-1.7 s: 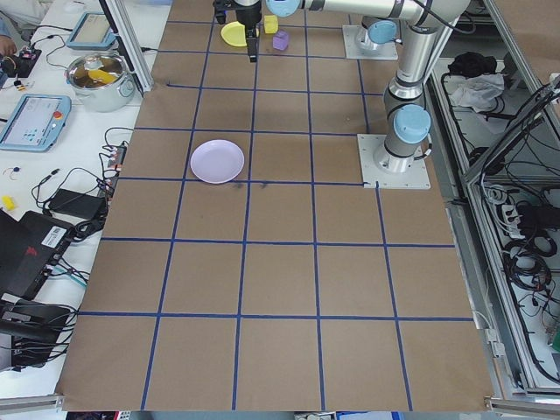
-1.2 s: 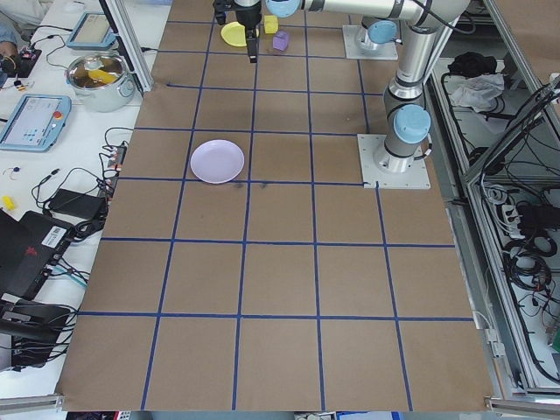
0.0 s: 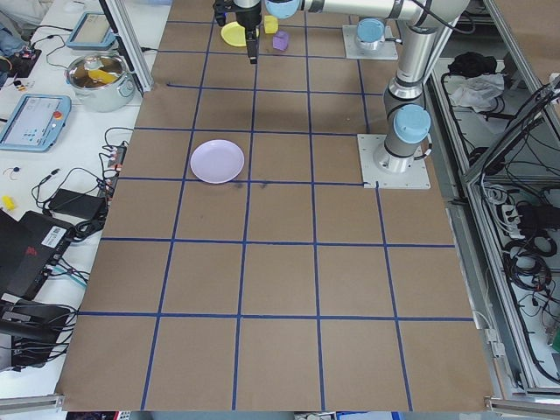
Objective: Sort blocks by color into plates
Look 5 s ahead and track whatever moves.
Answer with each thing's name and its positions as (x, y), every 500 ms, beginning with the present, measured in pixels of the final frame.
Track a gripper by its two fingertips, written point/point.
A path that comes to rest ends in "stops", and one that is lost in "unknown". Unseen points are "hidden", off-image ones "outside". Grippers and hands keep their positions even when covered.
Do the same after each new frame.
yellow block: (271, 24) (271, 24) (271, 24) (271, 24) (271, 24) (271, 24) (271, 24) (265, 25) (255, 27) (247, 29) (239, 31)
right gripper: (265, 15)/(265, 10) (267, 18)/(267, 13) (268, 21)/(268, 15) (269, 22)/(269, 17) (270, 24)/(270, 19) (270, 25)/(270, 20) (270, 25)/(270, 20) (264, 26)/(264, 21) (255, 28)/(255, 22) (248, 28)/(248, 23) (243, 29)/(243, 23)

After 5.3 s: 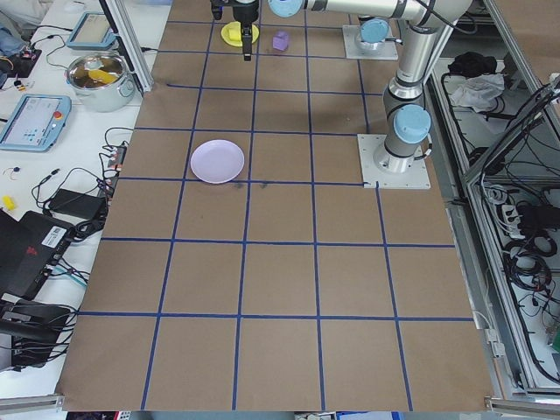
purple block: (281, 40) (281, 40) (281, 40) (281, 40) (280, 39) (278, 37) (275, 34) (269, 49) (266, 69) (265, 90) (265, 97)
right gripper: (240, 29)/(241, 24) (255, 28)/(253, 24) (265, 31)/(265, 26) (273, 37)/(275, 31) (277, 40)/(282, 34) (275, 38)/(279, 32) (274, 37)/(276, 30) (269, 52)/(271, 45) (265, 72)/(268, 65) (263, 91)/(268, 84) (263, 86)/(270, 78)

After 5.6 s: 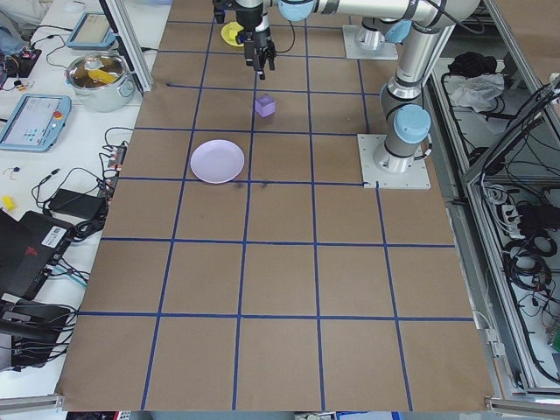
left gripper: (249, 66)/(249, 60) (240, 77)/(242, 71) (234, 88)/(238, 81) (238, 97)/(241, 90) (251, 100)/(254, 94) (264, 104)/(267, 98) (272, 107)/(274, 101) (270, 108)/(273, 102) (269, 110)/(271, 103) (267, 109)/(268, 102) (263, 107)/(264, 100)
right gripper: (262, 80)/(272, 70) (259, 55)/(269, 47) (257, 38)/(267, 31) outside outside outside outside outside outside outside outside

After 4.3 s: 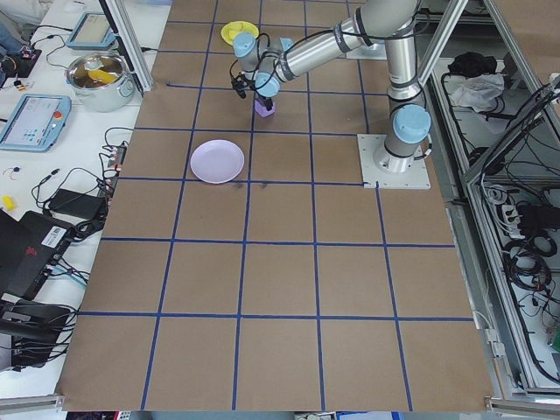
purple block: (265, 106) (263, 104) (257, 106) (241, 117) (225, 127) (217, 139) (216, 151) (215, 157) (212, 160) stops
left gripper: (269, 110)/(270, 103) (265, 108)/(266, 101) (257, 110)/(258, 103) (240, 120)/(242, 113) (223, 131)/(225, 124) (215, 145)/(218, 138) (215, 159)/(217, 151) (215, 157)/(217, 149) (216, 145)/(216, 137) (222, 125)/(220, 118) (251, 76)/(251, 70)

